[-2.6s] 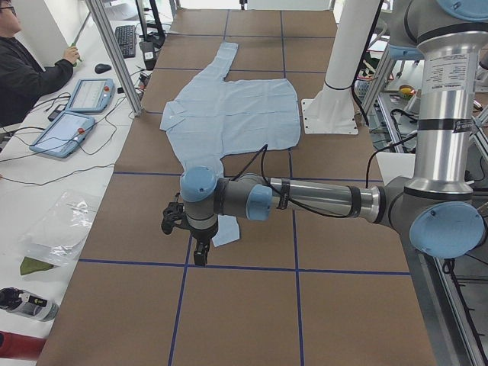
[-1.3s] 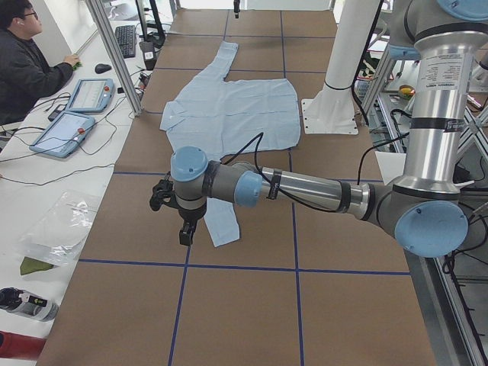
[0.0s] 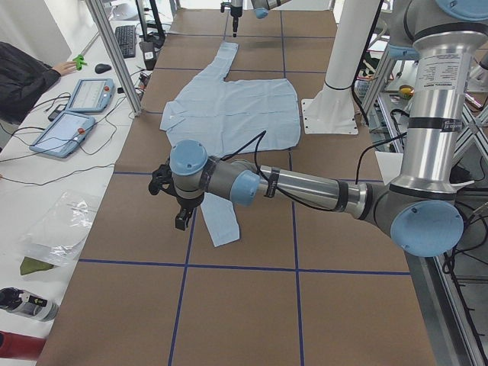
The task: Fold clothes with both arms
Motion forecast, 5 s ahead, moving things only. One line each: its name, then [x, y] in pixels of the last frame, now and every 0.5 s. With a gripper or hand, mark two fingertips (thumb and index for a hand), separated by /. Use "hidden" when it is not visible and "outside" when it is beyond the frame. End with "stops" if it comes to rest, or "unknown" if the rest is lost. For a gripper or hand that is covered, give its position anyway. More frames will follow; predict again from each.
person's hand: [73, 62]/[78, 65] [70, 66]/[75, 68] [67, 67]/[73, 70] stops
robot's right gripper: [235, 37]/[235, 31] [231, 43]/[232, 37] [232, 45]/[232, 40] [233, 45]/[233, 40] [233, 46]/[234, 41] [234, 46]/[234, 42] [234, 45]/[234, 43] [234, 44]/[234, 44] [229, 41]/[229, 41] [219, 35]/[219, 34] [207, 41]/[207, 41]

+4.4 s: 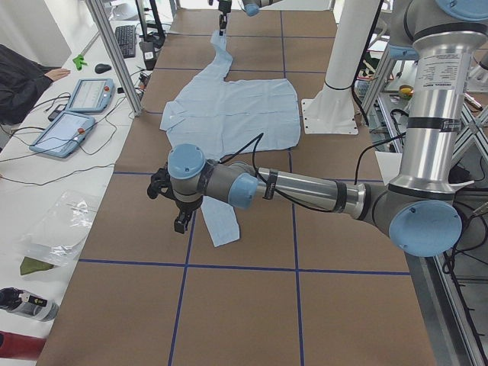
person's hand: [65, 69]/[71, 71] [65, 69]/[71, 71] [65, 69]/[71, 71] [65, 69]/[71, 71] [59, 65]/[64, 68] [48, 58]/[53, 62] [41, 54]/[46, 58] outside outside outside outside
robot's left gripper: [185, 228]/[196, 203] [186, 231]/[197, 207] [187, 234]/[197, 210] [187, 235]/[198, 211] [186, 242]/[197, 217] [184, 247]/[195, 222] [183, 246]/[192, 220] [193, 247]/[196, 221] [212, 234]/[210, 211] [228, 232]/[224, 213] [231, 238]/[227, 222]
robot's right gripper: [221, 36]/[221, 36] [209, 38]/[208, 38] [204, 54]/[204, 54] [204, 77]/[203, 77] [204, 102]/[204, 102] [212, 125]/[210, 121] [217, 126]/[210, 116] [213, 102]/[209, 92] [212, 82]/[210, 73] [213, 78]/[212, 69] [213, 78]/[212, 69]

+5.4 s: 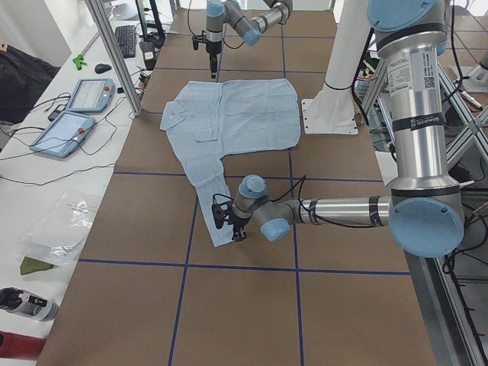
light blue shirt: [227, 128] [227, 128] [227, 128] [227, 128] [227, 128] [227, 128] [228, 126] [228, 124] [229, 121] stops
robot's left gripper: [234, 239]/[230, 225] [235, 240]/[231, 227] [237, 242]/[234, 231] [238, 242]/[235, 233] [237, 239]/[235, 234] [236, 232]/[236, 232] [235, 207]/[235, 206] [219, 162]/[219, 161] [202, 115]/[202, 115] [192, 81]/[192, 81] [201, 70]/[201, 70]
robot's right gripper: [214, 78]/[212, 69] [214, 78]/[213, 70] [214, 79]/[213, 70] [214, 79]/[213, 70] [214, 79]/[213, 70] [214, 79]/[213, 70] [216, 76]/[215, 67] [219, 67]/[218, 58] [221, 54]/[221, 46] [221, 50]/[222, 42] [221, 49]/[222, 41]

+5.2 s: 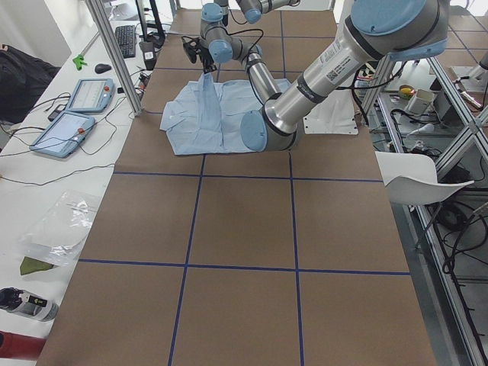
robot's left gripper: [206, 73]/[206, 73] [210, 80]/[210, 80] [222, 79]/[221, 77] [232, 84]/[228, 71] [236, 90]/[232, 75] [240, 102]/[237, 87] [244, 102]/[241, 86] stops
robot's right gripper: [221, 49]/[222, 41] [221, 50]/[222, 42] [221, 50]/[222, 42] [222, 50]/[223, 42] [228, 48]/[229, 41] [242, 54]/[243, 47] [262, 69]/[262, 62] [275, 78]/[274, 70] [279, 81]/[278, 74] [283, 83]/[282, 76] [284, 83]/[284, 78]

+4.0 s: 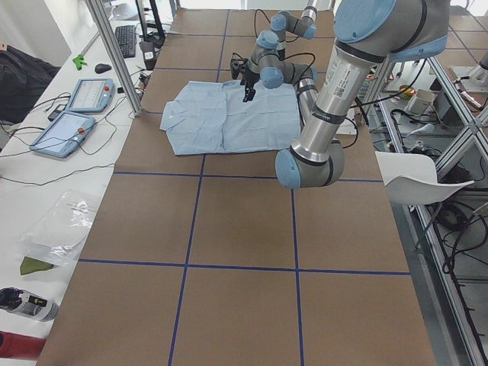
robot's left gripper: [244, 101]/[242, 86] [244, 102]/[242, 86] [244, 103]/[242, 88] [244, 104]/[242, 88] [244, 104]/[242, 88] [244, 105]/[242, 89] [244, 107]/[242, 92] [245, 109]/[242, 93] [256, 122]/[252, 106] [280, 138]/[274, 122] [289, 147]/[283, 133]

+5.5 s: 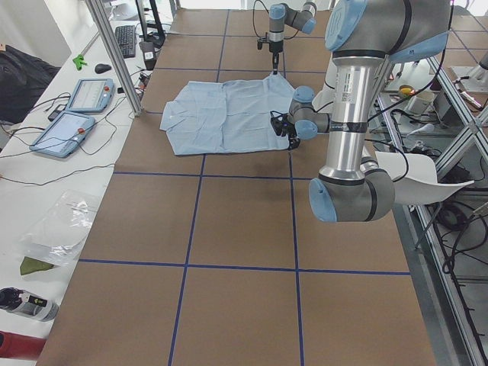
light blue shirt: [231, 117] [231, 117] [231, 117] [231, 117] [231, 117] [231, 116] [230, 116] [229, 116] [225, 115] [219, 115] [213, 115]
robot's left gripper: [289, 149]/[283, 137] [290, 150]/[284, 139] [290, 149]/[286, 140] [291, 149]/[287, 141] [292, 149]/[288, 141] [292, 147]/[289, 143] [291, 144]/[291, 144] [289, 141]/[289, 141] [277, 137]/[277, 137] [263, 131]/[263, 131] [245, 125]/[245, 125]
robot's right gripper: [275, 74]/[275, 74] [275, 74]/[275, 74] [275, 74]/[275, 74] [274, 73]/[274, 73] [274, 73]/[274, 73] [274, 72]/[274, 72] [273, 72]/[273, 72] [270, 69]/[270, 69] [266, 67]/[266, 67] [258, 65]/[258, 65] [240, 58]/[240, 58]

